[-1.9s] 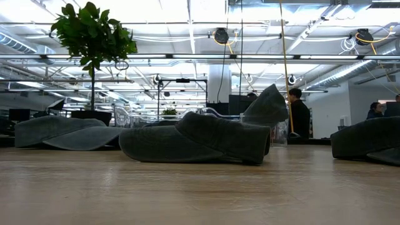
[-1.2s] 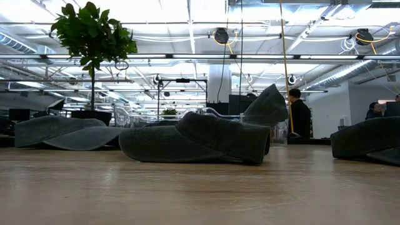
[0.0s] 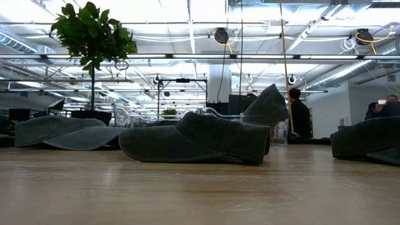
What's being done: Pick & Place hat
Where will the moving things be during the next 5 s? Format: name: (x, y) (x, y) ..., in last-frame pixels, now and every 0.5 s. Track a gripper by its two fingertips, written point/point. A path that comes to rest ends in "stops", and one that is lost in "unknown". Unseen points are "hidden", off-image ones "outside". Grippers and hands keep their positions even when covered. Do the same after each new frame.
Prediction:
dark gray cap: hidden hidden hidden (189, 5) (193, 12) (229, 31) (230, 55) (235, 64) (240, 81) (243, 96) (244, 107)
robot's right gripper: outside outside outside outside outside outside (223, 23)/(223, 23) (228, 26)/(228, 26) (230, 44)/(230, 44) (231, 62)/(231, 62) (238, 78)/(238, 78)

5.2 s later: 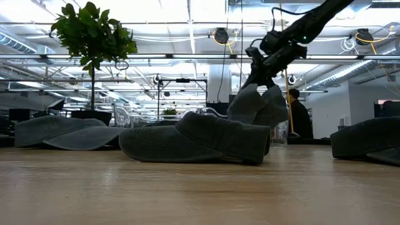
dark gray cap: (70, 133) (70, 133) (70, 133) (70, 133) (70, 133) (70, 133) (70, 133) (68, 133) (61, 132) (58, 132) (56, 133)
robot's left gripper: outside outside outside outside (137, 1)/outside (129, 39)/(143, 37) (133, 71)/(146, 74) (115, 99)/(128, 107) (118, 124)/(131, 132) (117, 128)/(123, 133) (128, 132)/(128, 132)
robot's right gripper: (244, 86)/(244, 86) (250, 95)/(250, 96) (251, 72)/(257, 81) (259, 11)/(260, 24) outside outside outside outside outside outside outside

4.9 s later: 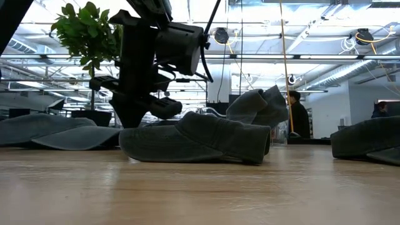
dark gray cap: (56, 133) (56, 133) (56, 133) (56, 133) (56, 133) (55, 133) (65, 133) (96, 119) (120, 91) (123, 63) (137, 33)
robot's left gripper: (128, 132)/(128, 132) (121, 139)/(125, 141) (109, 102)/(123, 112) (110, 114)/(127, 128) (110, 119)/(124, 136) (113, 124)/(121, 132) (116, 126)/(117, 127) (138, 82)/(139, 82) (131, 30)/(131, 30) (122, 7)/(122, 7) outside
robot's right gripper: outside outside outside outside outside outside outside outside outside outside (260, 2)/(258, 19)

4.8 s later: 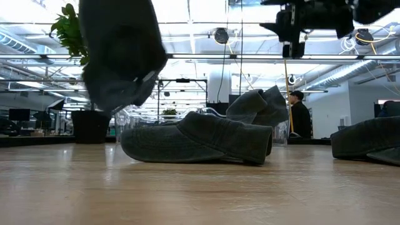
dark gray cap: (123, 47) (154, 22) (182, 9) (188, 7) (190, 6) (191, 6) (199, 5) (206, 3) (206, 3) (204, 2) (218, 6)
robot's right gripper: outside/(259, 18) outside/(257, 16) outside outside outside outside outside outside outside outside outside

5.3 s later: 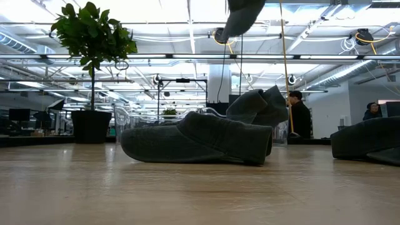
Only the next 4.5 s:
dark gray cap: (241, 13) (229, 11) (235, 32) (230, 48) (230, 59) (232, 76) (228, 93) (225, 105) (228, 109) (231, 109)
robot's right gripper: outside outside (223, 5)/(224, 6) (220, 25)/(221, 26) (225, 31)/(226, 32) (221, 51)/(222, 51) (220, 65)/(221, 66) (218, 91)/(219, 92) (237, 89)/(240, 90) (230, 64)/(235, 68)

